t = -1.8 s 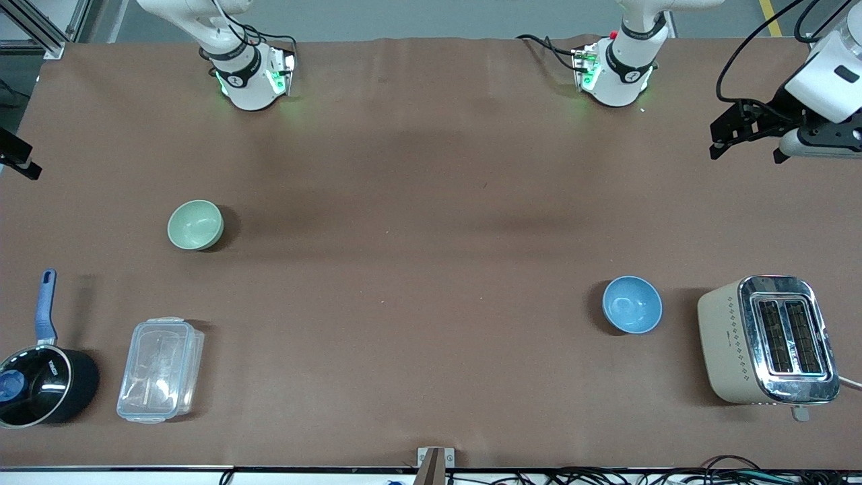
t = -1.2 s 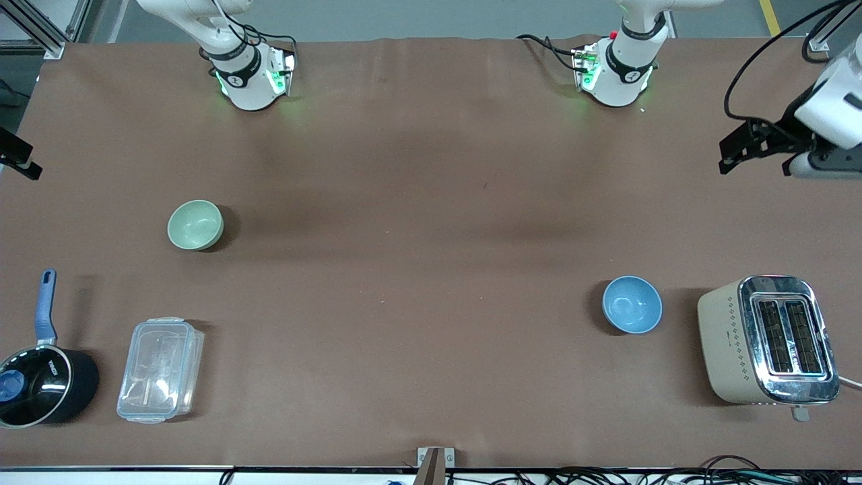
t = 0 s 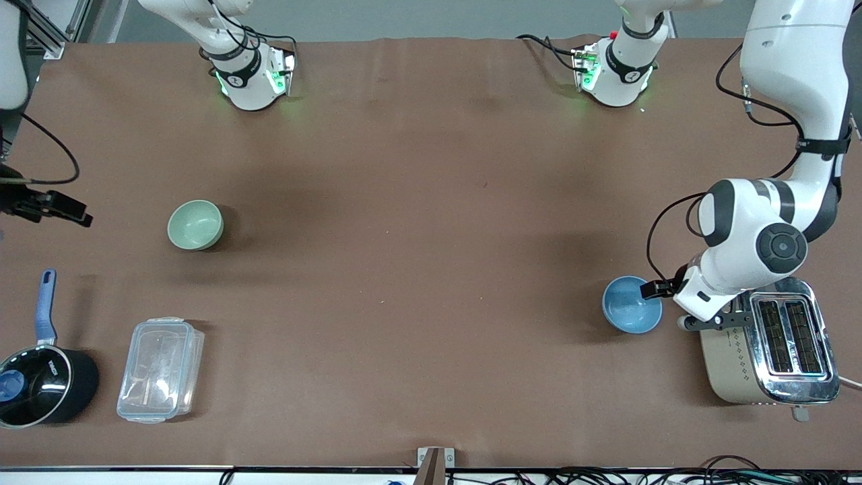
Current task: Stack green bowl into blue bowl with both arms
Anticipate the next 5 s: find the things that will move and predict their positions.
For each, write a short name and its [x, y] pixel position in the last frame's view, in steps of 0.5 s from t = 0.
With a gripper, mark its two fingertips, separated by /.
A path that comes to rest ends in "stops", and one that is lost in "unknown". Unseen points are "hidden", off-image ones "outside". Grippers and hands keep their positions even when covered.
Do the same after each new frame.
green bowl: [195, 225] [195, 225] [195, 225] [195, 225] [195, 225] [195, 225] [198, 225] [199, 226] [196, 233] [201, 238] [258, 241]
blue bowl: [632, 304] [632, 304] [618, 301] [557, 290] [453, 267] [397, 247] stops
robot's left gripper: [647, 296]/[685, 292] [644, 301]/[665, 298] [649, 301]/[651, 300] [582, 289]/[584, 289] [471, 256]/[473, 255] [416, 236]/[418, 235] [413, 258]/[435, 247] [511, 272]/[554, 259] [661, 244]/[716, 239] [727, 190]/[787, 190] [717, 155]/[775, 156]
robot's right gripper: [41, 218]/[87, 222] [86, 234]/[127, 237] [121, 240]/[158, 241] [129, 236]/[164, 237] [140, 234]/[173, 234] [152, 230]/[183, 231] [166, 227]/[184, 227] [176, 227]/[178, 227] [172, 231]/[173, 231] [165, 239]/[167, 239] [203, 246]/[205, 246]

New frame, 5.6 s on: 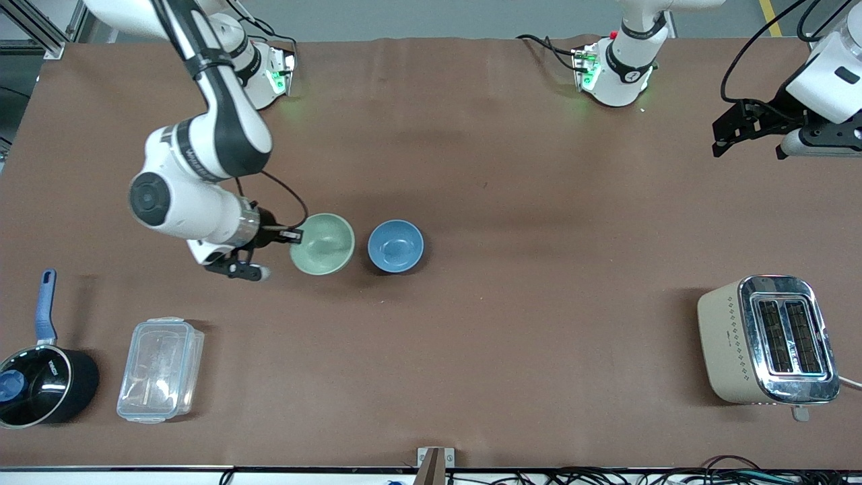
green bowl: [322, 244] [374, 237] [393, 238] stops
robot's right gripper: [299, 239]/[301, 239] [350, 232]/[352, 232] [369, 234]/[370, 234] [369, 234]/[371, 234] [369, 237]/[370, 237] [367, 237]/[373, 238] [346, 238]/[376, 244] [248, 252]/[284, 261] [124, 240]/[163, 246] [53, 232]/[98, 236] outside/[50, 195]

